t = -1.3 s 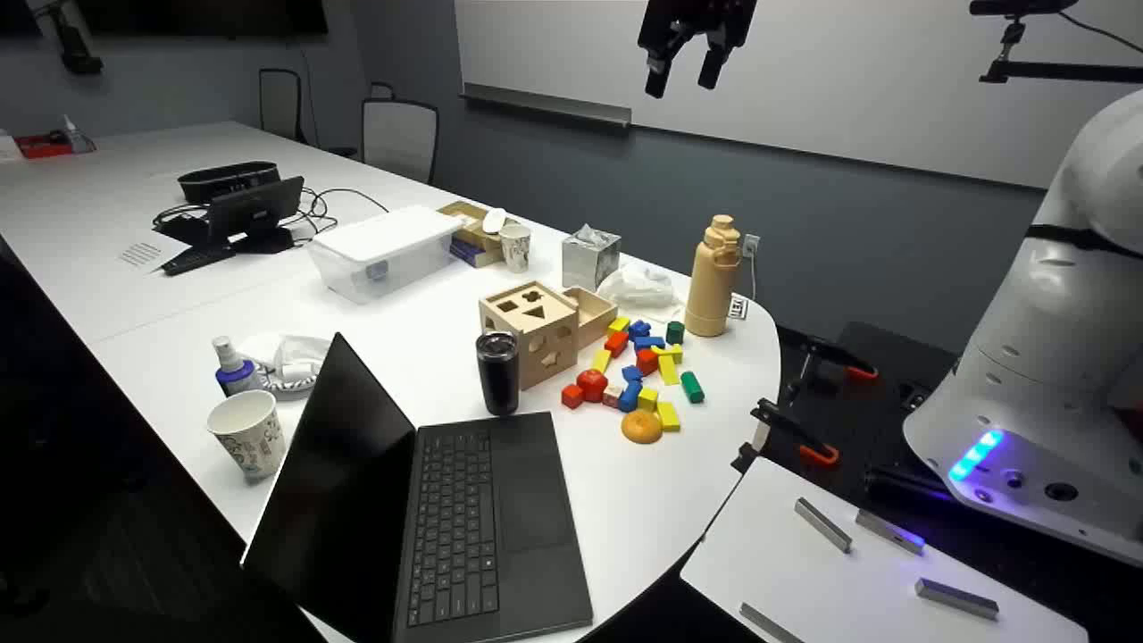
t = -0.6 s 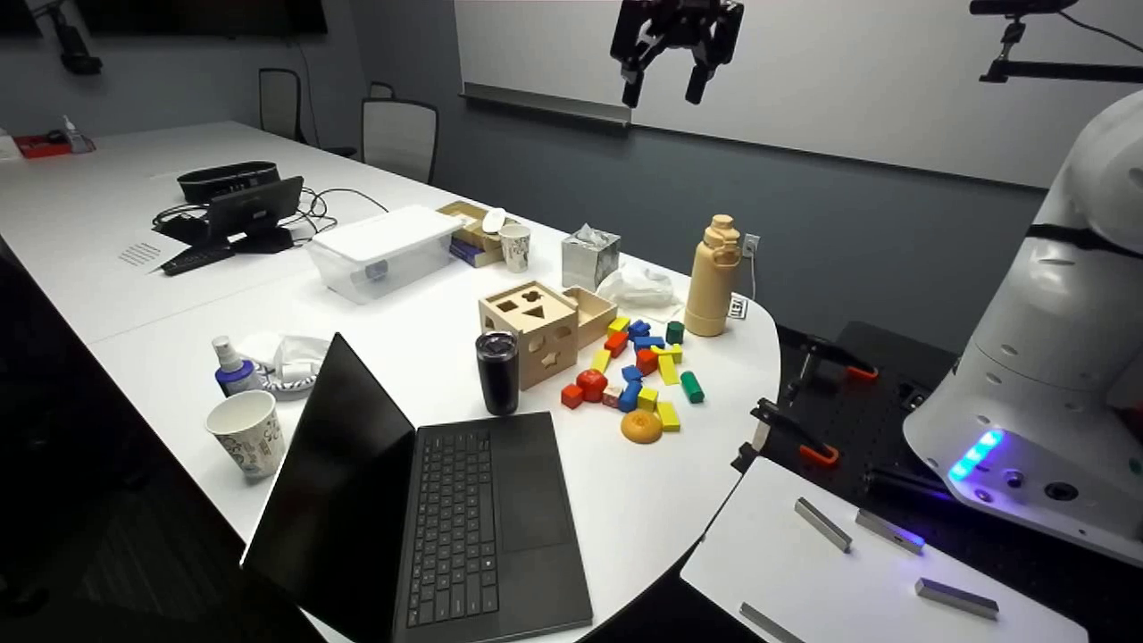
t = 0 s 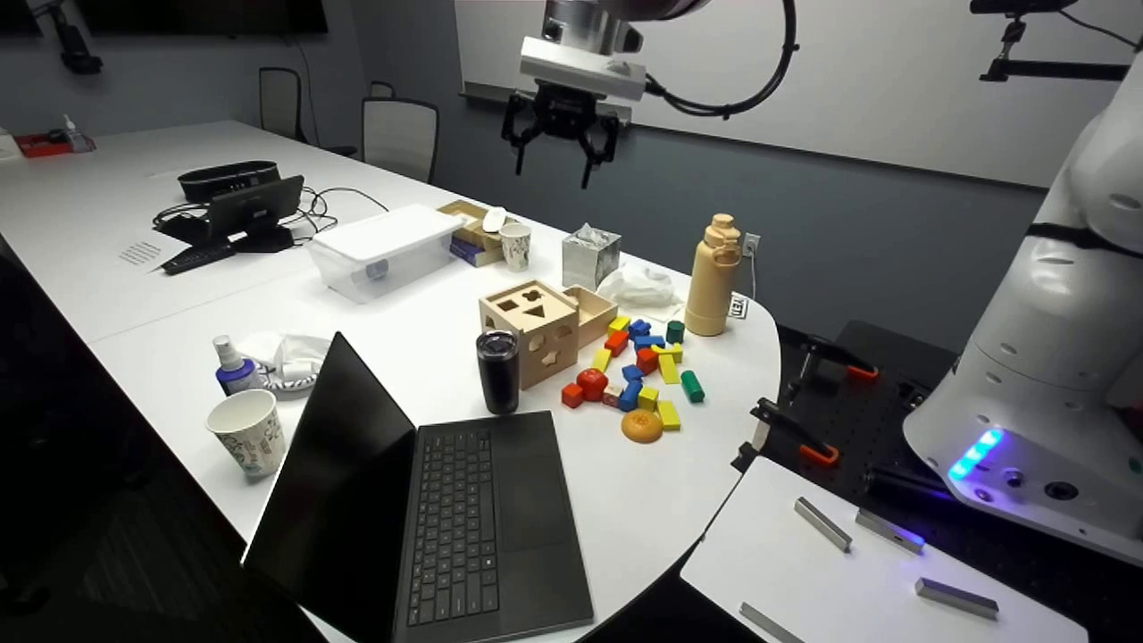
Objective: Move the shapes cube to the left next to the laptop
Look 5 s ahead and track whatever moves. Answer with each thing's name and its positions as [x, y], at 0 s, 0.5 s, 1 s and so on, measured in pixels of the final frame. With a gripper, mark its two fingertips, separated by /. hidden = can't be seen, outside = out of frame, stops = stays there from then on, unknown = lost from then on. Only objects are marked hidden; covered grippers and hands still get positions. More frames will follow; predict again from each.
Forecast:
gripper: [580, 186]/[520, 173] [543, 233]/[499, 211] [537, 278]/[502, 256] [550, 304]/[519, 282] [561, 324]/[531, 304] [565, 329]/[535, 310] [567, 335]/[537, 315] [567, 335]/[537, 316] [568, 335]/[538, 317] [568, 339]/[538, 321] [571, 348]/[540, 332]

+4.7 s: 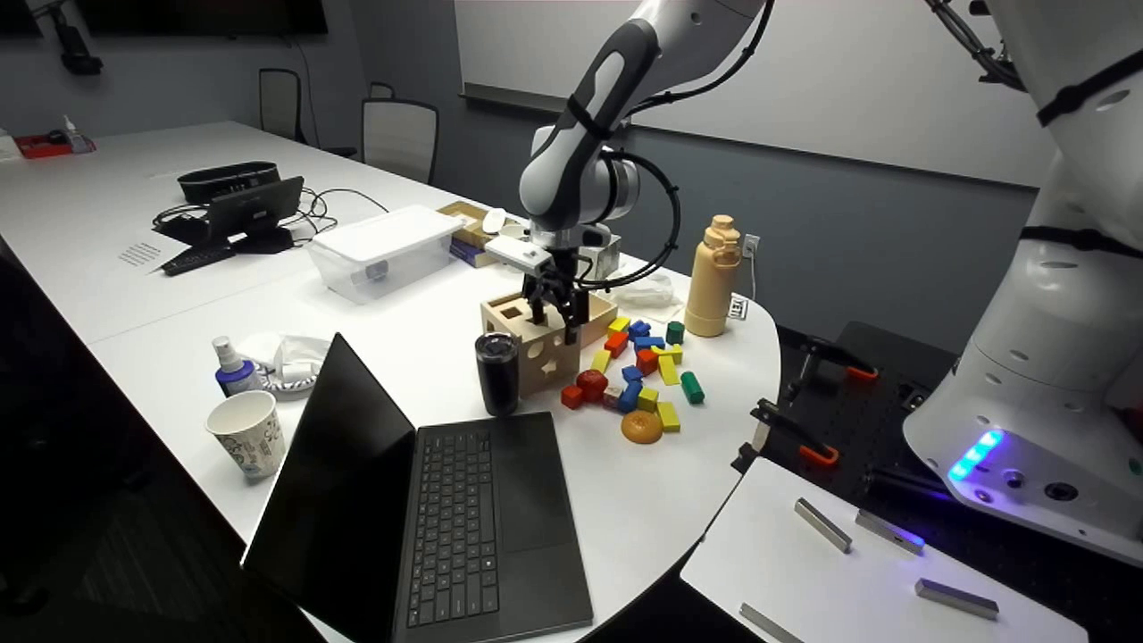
wooden shape sorter cube: [530, 339] [532, 346] [534, 350] [539, 357] stops
red toy fruit: [591, 384] [591, 384] [591, 386] [598, 398] stops
gripper: [569, 343]/[539, 326] [573, 352]/[542, 338] [577, 361]/[546, 348] [576, 368]/[544, 356] [574, 374]/[541, 362] [570, 380]/[533, 370] [568, 386]/[530, 376] [566, 393]/[527, 383] [565, 380]/[525, 370] [570, 332]/[524, 319] [589, 254]/[539, 237]

